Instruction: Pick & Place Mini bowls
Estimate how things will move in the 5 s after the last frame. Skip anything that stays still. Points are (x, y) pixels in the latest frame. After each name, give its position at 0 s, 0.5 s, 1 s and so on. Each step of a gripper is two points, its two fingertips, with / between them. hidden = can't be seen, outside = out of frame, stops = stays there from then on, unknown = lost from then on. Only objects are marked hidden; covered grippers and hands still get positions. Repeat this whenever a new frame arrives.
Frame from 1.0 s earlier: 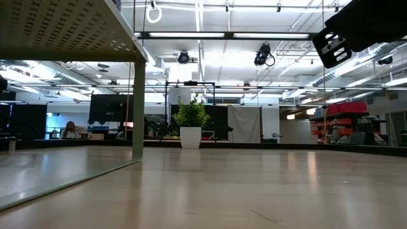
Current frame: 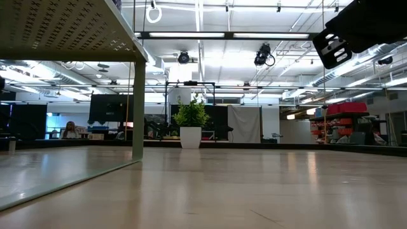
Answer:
robot's left gripper: (84, 10)/(84, 10) (77, 1)/(77, 1) outside outside outside (120, 15)/(120, 15) (114, 24)/(114, 24) (112, 27)/(112, 27) (108, 45)/(108, 45) (98, 47)/(97, 47) (98, 50)/(97, 50)
robot's right gripper: (330, 27)/(329, 28) (331, 27)/(329, 28) (331, 27)/(329, 29) (331, 30)/(330, 32) (323, 33)/(322, 34) (323, 30)/(322, 32) (324, 34)/(323, 35) (328, 36)/(327, 37) (331, 35)/(330, 36) (332, 37)/(330, 38) (329, 22)/(327, 23)

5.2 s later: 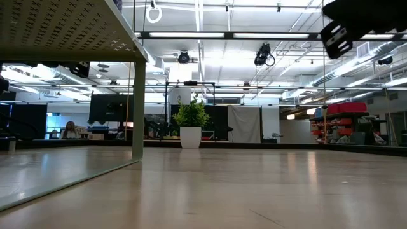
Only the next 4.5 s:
robot's right gripper: (324, 12)/(322, 13) (350, 11)/(349, 12) (339, 30)/(339, 30) (333, 46)/(332, 46) (331, 50)/(329, 52) (332, 38)/(330, 40) stops

